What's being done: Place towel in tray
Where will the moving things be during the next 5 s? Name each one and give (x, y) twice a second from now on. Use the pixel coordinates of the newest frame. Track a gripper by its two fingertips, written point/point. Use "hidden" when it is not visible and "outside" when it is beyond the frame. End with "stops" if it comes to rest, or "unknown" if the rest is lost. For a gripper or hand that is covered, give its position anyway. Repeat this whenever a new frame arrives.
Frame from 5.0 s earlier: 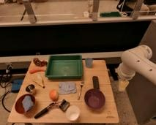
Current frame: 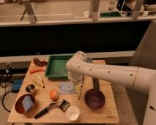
robot's right gripper: (77, 92)/(68, 78) (76, 93)/(66, 80) (75, 95)/(65, 82) (75, 97)/(64, 85) (74, 99)/(64, 87) (74, 100)/(64, 88) (74, 99)/(64, 88) (74, 100)/(64, 89) (74, 99)/(63, 88) (72, 97)/(63, 87) (71, 96)/(65, 90)

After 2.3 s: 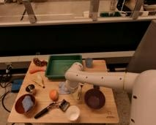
light blue-gray towel: (68, 88) (68, 88) (68, 88) (68, 88) (68, 88) (68, 88) (70, 91) (70, 91) (67, 85) (67, 79) (67, 75)
robot's right gripper: (74, 99)/(64, 87) (74, 99)/(64, 88) (74, 100)/(64, 88) (74, 100)/(64, 89) (73, 97)/(63, 86) (73, 97)/(64, 88) (69, 94)/(66, 92) (68, 92)/(67, 91) (67, 86)/(66, 86) (64, 81)/(64, 81) (66, 77)/(65, 76)

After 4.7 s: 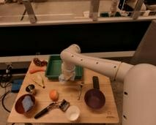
light blue-gray towel: (67, 77) (67, 74) (68, 71) (67, 69) (66, 68) (66, 67) (66, 66) (66, 65) stops
robot's right gripper: (65, 79)/(65, 78) (66, 75)/(65, 74) (66, 71)/(66, 70) (66, 69)/(65, 69) (65, 68)/(64, 68) (64, 68)/(64, 67) (64, 67)/(64, 66) (64, 66)/(64, 66) (64, 66)/(63, 66) (64, 67)/(62, 65) (65, 67)/(61, 65)

